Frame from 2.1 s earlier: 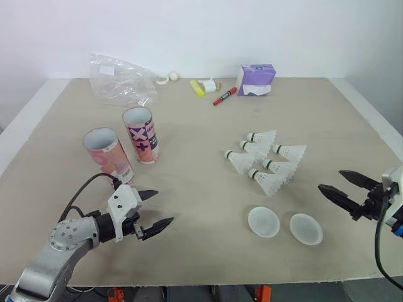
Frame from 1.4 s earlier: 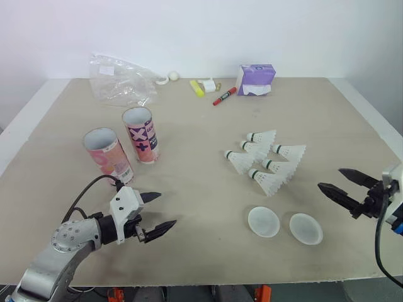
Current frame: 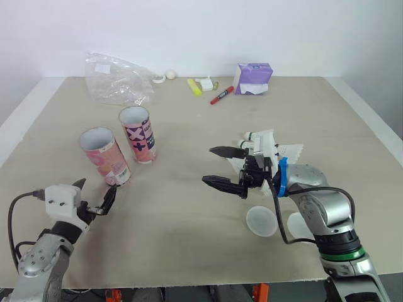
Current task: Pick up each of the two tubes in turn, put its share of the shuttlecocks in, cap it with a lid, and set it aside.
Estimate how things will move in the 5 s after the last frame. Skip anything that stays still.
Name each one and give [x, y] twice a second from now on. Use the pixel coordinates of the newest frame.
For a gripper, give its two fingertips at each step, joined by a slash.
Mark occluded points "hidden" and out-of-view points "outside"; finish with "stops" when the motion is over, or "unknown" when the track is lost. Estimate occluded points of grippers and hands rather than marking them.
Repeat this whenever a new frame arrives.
pink and orange tube: [105, 157] [105, 157] [107, 157] [110, 156] [113, 155] [122, 160] [157, 176] [188, 189] [193, 189] [197, 189] [198, 189]
white shuttlecock: [265, 181] [265, 181] [265, 181] [265, 181] [265, 181] [265, 181] [266, 181] [268, 181] [270, 182] stops
white shuttlecock: [237, 160] [237, 160] [237, 160] [237, 160] [237, 160] [237, 160] [239, 160] [240, 161] [243, 162] [246, 162] [247, 163]
white round plastic lid: [261, 221] [261, 221] [261, 221] [261, 221] [261, 221] [262, 221] [262, 222] [264, 223] [266, 224] [268, 224] [269, 225]
left gripper: [86, 178]/[117, 184] [100, 171]/[128, 176] [106, 166]/[134, 170] [111, 163]/[137, 167] [113, 161]/[138, 165] [122, 166]/[143, 174] [154, 179]/[162, 197] [180, 189]/[178, 211] [183, 189]/[182, 211] [187, 189]/[185, 210] [188, 189]/[187, 210]
right gripper: [209, 150]/[201, 179] [209, 154]/[201, 183] [210, 156]/[203, 184] [211, 156]/[203, 185] [211, 157]/[204, 185] [210, 157]/[203, 188] [215, 164]/[210, 198] [241, 175]/[232, 206] [277, 180]/[257, 198] [301, 184]/[273, 191] [281, 183]/[254, 188]

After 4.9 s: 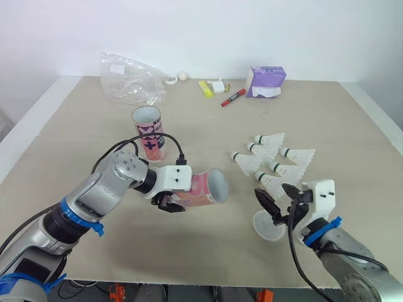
white shuttlecock: [273, 183] [273, 183] [275, 164] [276, 145] [234, 174] [210, 182] stops
white shuttlecock: [247, 163] [247, 163] [248, 163] [249, 163] [251, 163] [251, 163] [251, 163] [250, 163] [249, 161] [247, 159] [248, 155]
right gripper: [282, 184]/[254, 189] [277, 179]/[253, 181] [274, 166]/[260, 169] [271, 154]/[268, 157] [245, 179]/[228, 187] [229, 174]/[230, 211] [267, 157]/[244, 166] [260, 163]/[239, 168] [253, 163]/[237, 166] [245, 159]/[238, 162] [249, 162]/[245, 164]

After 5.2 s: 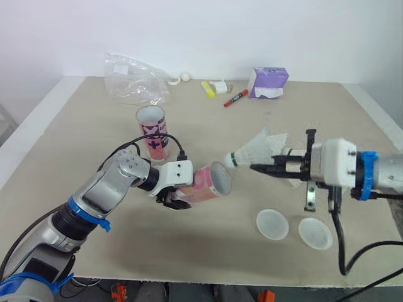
white shuttlecock: [249, 152] [232, 172] [216, 180] [212, 182] [212, 182] [212, 182] [212, 182] [212, 181] [214, 181] hidden hidden
white shuttlecock: [291, 173] [293, 173] [293, 173] [293, 173] [293, 173] [293, 173] [298, 168] [283, 163] [236, 172] [218, 180] [214, 181]
right gripper: [253, 165]/[249, 167] [244, 178]/[230, 186] [286, 140]/[264, 161] [311, 165]/[286, 175] [306, 173]/[283, 178] [296, 172]/[274, 176] [291, 167]/[286, 169] [276, 169]/[271, 172] [235, 174]/[233, 186] [244, 148]/[240, 179] [229, 160]/[227, 177]

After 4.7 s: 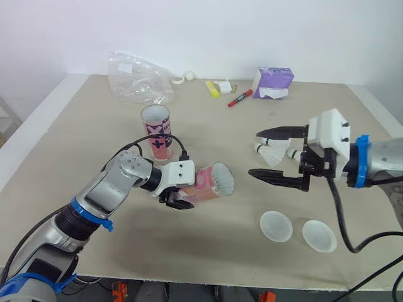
pink and orange tube: [205, 185] [203, 184] [198, 182] [200, 184] [197, 178] [196, 171] [212, 177] [224, 183] [221, 183] [218, 183] [217, 184]
white shuttlecock: [216, 181] [212, 181] [203, 180] [207, 181] [204, 173] [201, 163] [216, 169] [228, 176] [224, 175] [222, 175] [220, 176]
white round plastic lid: [276, 226] [276, 226] [271, 222] [269, 220] [270, 221] [273, 226] [275, 227] [275, 227] [274, 227] [273, 226] [271, 226]
left gripper: [195, 186]/[195, 207] [195, 185]/[195, 206] [191, 182]/[192, 204] [191, 183]/[192, 204] [190, 180]/[192, 200] [195, 176]/[199, 194] [214, 182]/[220, 200] [226, 187]/[232, 206] [223, 187]/[229, 206] [221, 188]/[227, 207] [219, 189]/[226, 207]
right gripper: [256, 135]/[248, 172] [212, 177]/[213, 181] [193, 179]/[195, 182] [201, 177]/[202, 181] [227, 166]/[227, 169] [254, 173]/[253, 177] [272, 190]/[271, 194] [282, 198]/[282, 202] [277, 193]/[278, 220] [273, 195]/[271, 224] [268, 209]/[267, 217]

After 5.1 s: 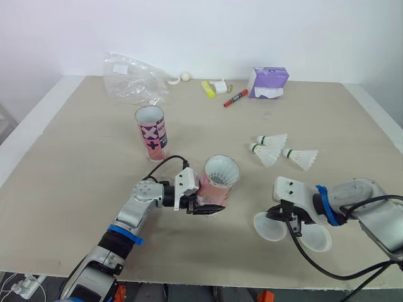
white round plastic lid: [270, 226] [261, 160] [225, 165] [223, 166] [221, 167] [219, 168] [219, 167] [217, 169] [216, 170] [218, 172] [214, 170]
left gripper: [219, 189]/[225, 208] [217, 188]/[224, 207] [218, 188]/[224, 207] [218, 188]/[224, 207] [217, 188]/[224, 207] [217, 188]/[224, 207] [217, 188]/[223, 207] [216, 189]/[222, 208] [216, 189]/[222, 208] [217, 191]/[223, 211] [209, 187]/[213, 220]
right gripper: [267, 212]/[266, 216] [258, 140]/[256, 145] [220, 147]/[219, 151] [217, 144]/[217, 157] [215, 142]/[216, 163] [212, 140]/[215, 169] [213, 152]/[213, 156] [210, 165]/[210, 169] [209, 166]/[209, 170] [266, 142]/[264, 146] [242, 183]/[237, 209]

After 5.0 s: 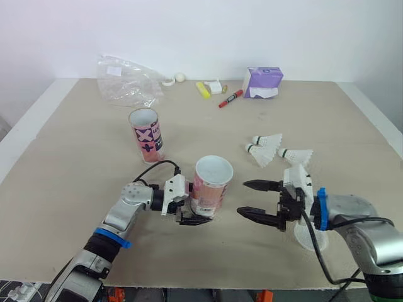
pink and orange tube: [211, 187] [212, 187] [208, 188] [205, 185] [205, 184] [241, 174] [277, 164] [334, 168] [387, 181] [390, 182] [390, 188]
white round plastic lid: [214, 170] [215, 171] [210, 171] [208, 170] [207, 168] [250, 156] [292, 145] [317, 138] hidden hidden hidden
left gripper: [209, 187]/[213, 220] [194, 186]/[197, 216] [188, 192]/[191, 222] [183, 196]/[186, 228] [184, 189]/[188, 221] [189, 188]/[194, 221] [195, 187]/[200, 220] [202, 185]/[207, 220] [207, 184]/[213, 219] stops
right gripper: [242, 183]/[237, 209] [217, 188]/[212, 215] [208, 188]/[198, 215] [198, 187]/[186, 211] [196, 187]/[185, 209] [234, 177]/[216, 194] [271, 168]/[247, 180] [331, 167]/[304, 175] [389, 175]/[366, 180] [392, 180]/[366, 184] [391, 191]/[357, 196]

